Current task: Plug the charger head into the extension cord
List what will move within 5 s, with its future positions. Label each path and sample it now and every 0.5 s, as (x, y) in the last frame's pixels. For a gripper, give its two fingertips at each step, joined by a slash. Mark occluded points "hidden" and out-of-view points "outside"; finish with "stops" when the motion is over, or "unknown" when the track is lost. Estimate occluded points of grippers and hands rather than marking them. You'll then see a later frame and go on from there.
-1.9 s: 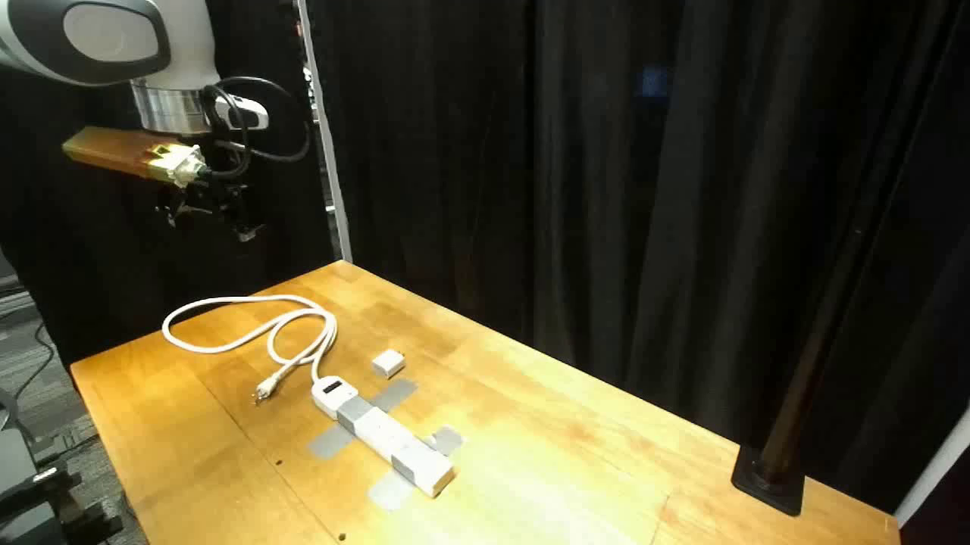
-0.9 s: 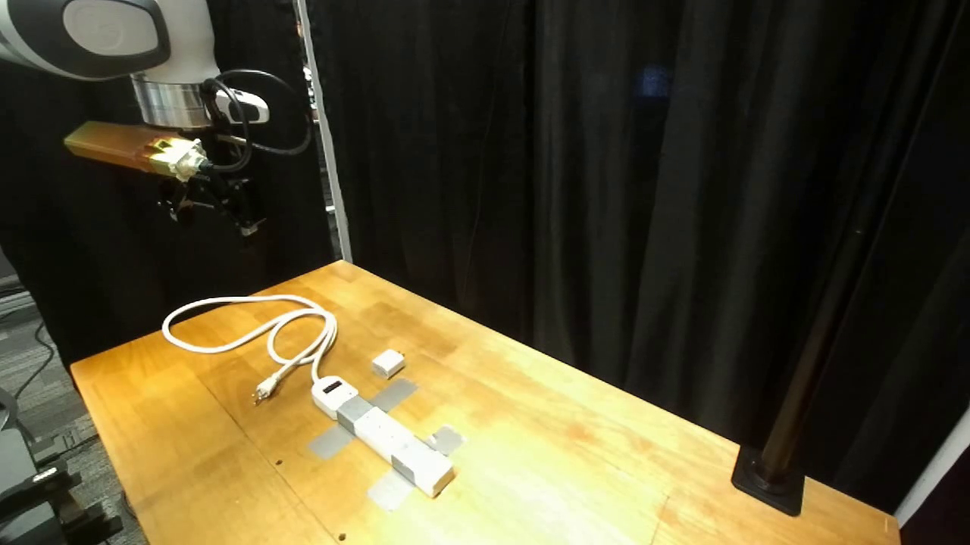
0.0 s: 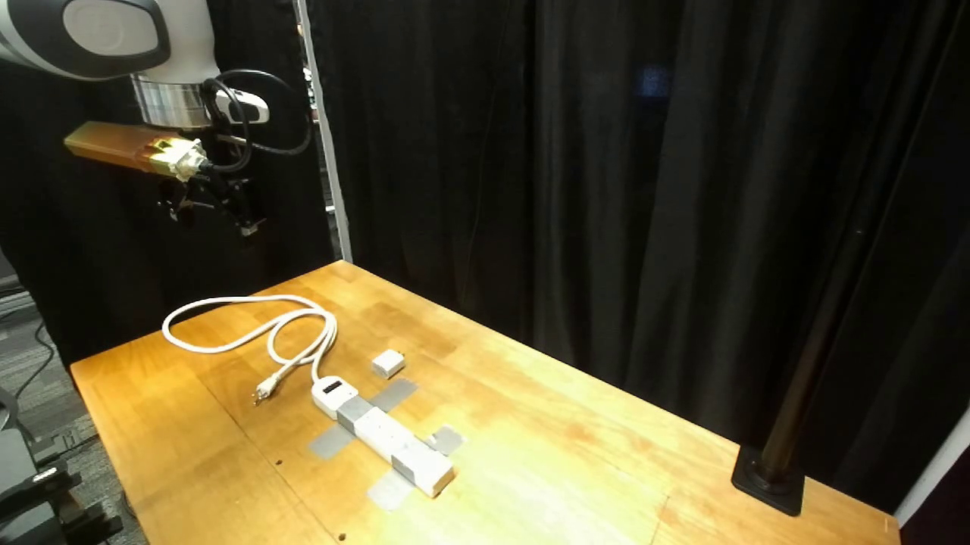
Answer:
gripper: (248, 248)/(195, 237) (248, 248)/(195, 237) (248, 248)/(195, 237) (248, 252)/(196, 242) (268, 249)/(218, 240) (274, 249)/(239, 242) (311, 228)/(267, 224) (392, 226)/(354, 225) (423, 261)/(387, 256) (412, 306)/(378, 298) (408, 314)/(373, 305)

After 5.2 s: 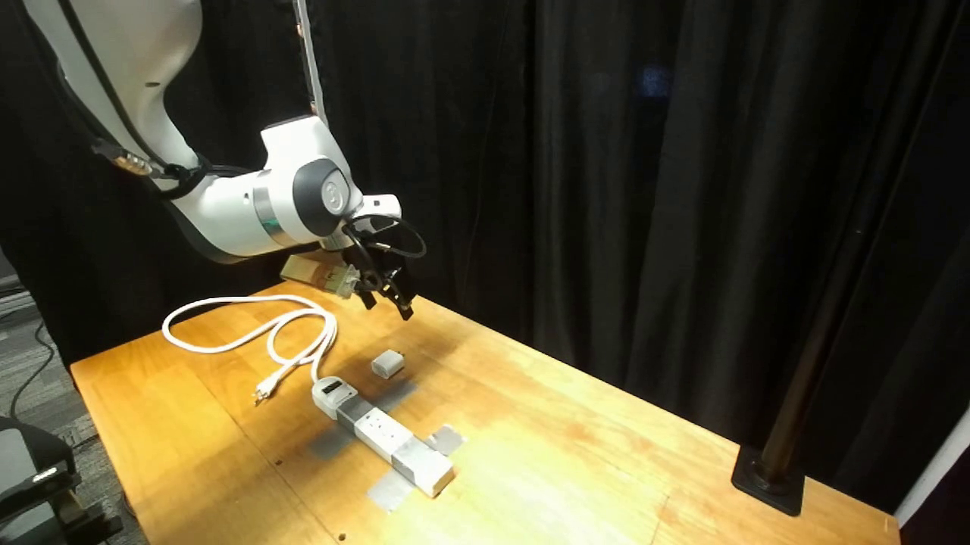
gripper: (408, 316)/(373, 308) (420, 338)/(385, 323) (420, 359)/(386, 342) (414, 373)/(382, 355) (413, 377)/(382, 359) (410, 376)/(388, 363) (405, 377)/(379, 362) (402, 380)/(373, 361) (402, 380)/(387, 368) (398, 381)/(385, 369) (385, 390)/(372, 377)

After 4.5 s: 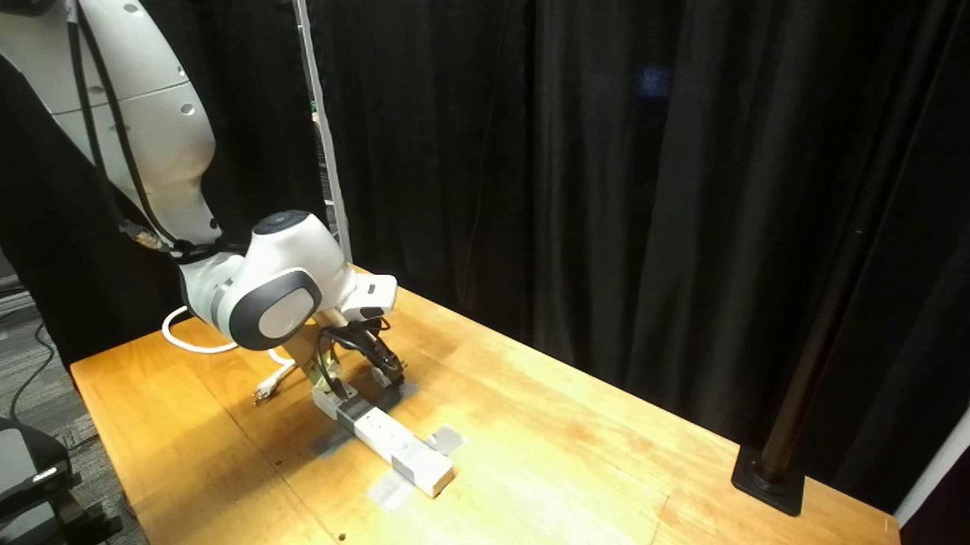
white charger head: (385, 374) (375, 371) (358, 370) (307, 372) (304, 366) (286, 387) (318, 377) (398, 369) (441, 370) (439, 387) (436, 403)
gripper: (398, 381)/(384, 370) (386, 389)/(373, 376) (367, 386)/(359, 370) (312, 387)/(307, 369) (316, 380)/(311, 361) (287, 412)/(276, 398) (341, 395)/(311, 391) (427, 375)/(387, 381) (469, 371)/(436, 383) (472, 387)/(448, 400) (451, 402)/(429, 414)

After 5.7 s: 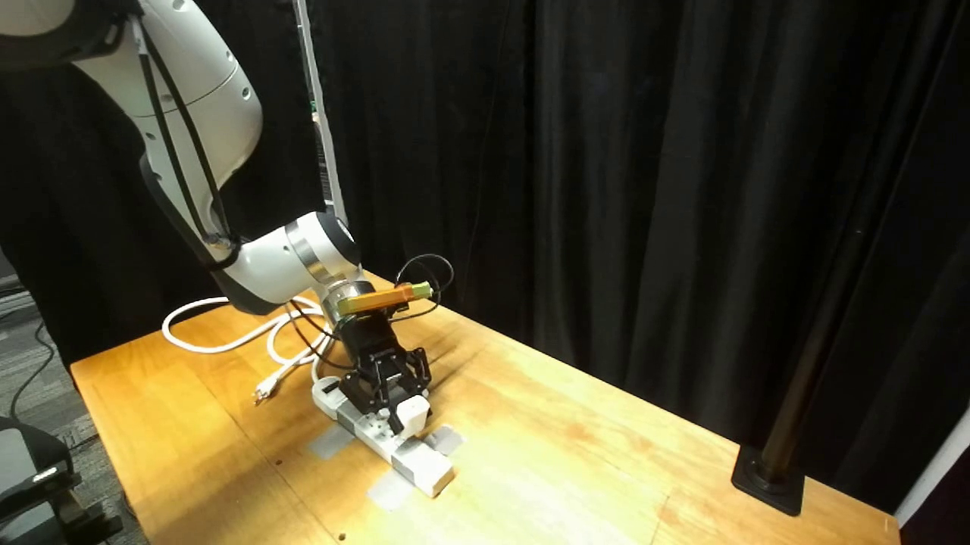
white charger head: (411, 416) (401, 421) (380, 433) (386, 416) (394, 406) (402, 397) (406, 397) (409, 399) (406, 406) (408, 411) (412, 413)
gripper: (429, 417)/(404, 430) (422, 418)/(396, 434) (403, 431)/(373, 449) (409, 414)/(379, 433) (419, 399)/(391, 418) (424, 393)/(397, 411) (430, 394)/(403, 412) (431, 394)/(405, 413) (427, 404)/(401, 422) (429, 408)/(404, 426) (433, 408)/(409, 426)

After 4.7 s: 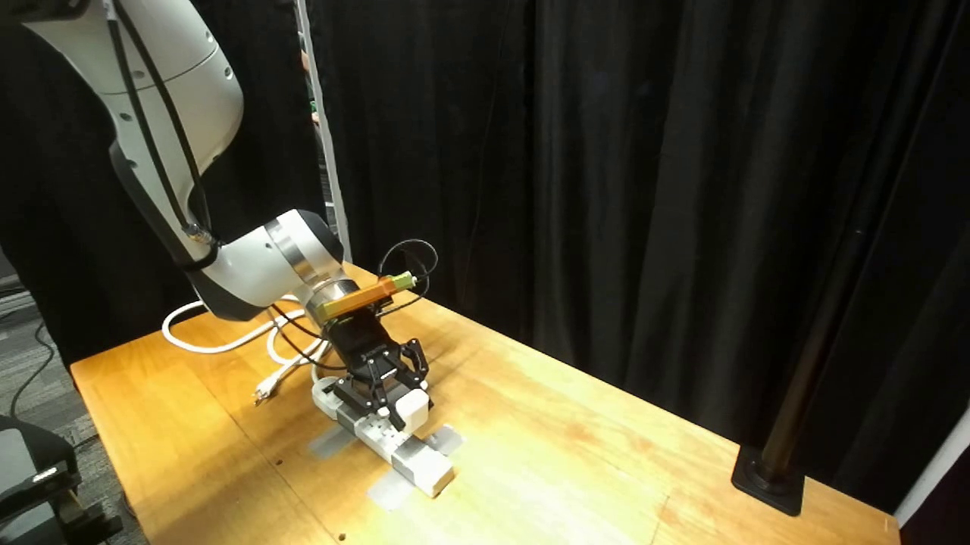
white charger head: (411, 412) (414, 415) (413, 416) (413, 418) (412, 419) (409, 421) (399, 423) (390, 427) (394, 423) (398, 420) (402, 419)
gripper: (431, 408)/(407, 426) (433, 411)/(410, 428) (433, 416)/(410, 432) (432, 416)/(410, 433) (431, 416)/(408, 434) (429, 416)/(406, 435) (418, 420)/(393, 440) (410, 422)/(385, 443) (412, 417)/(387, 439) (420, 412)/(395, 433) (423, 413)/(398, 434)

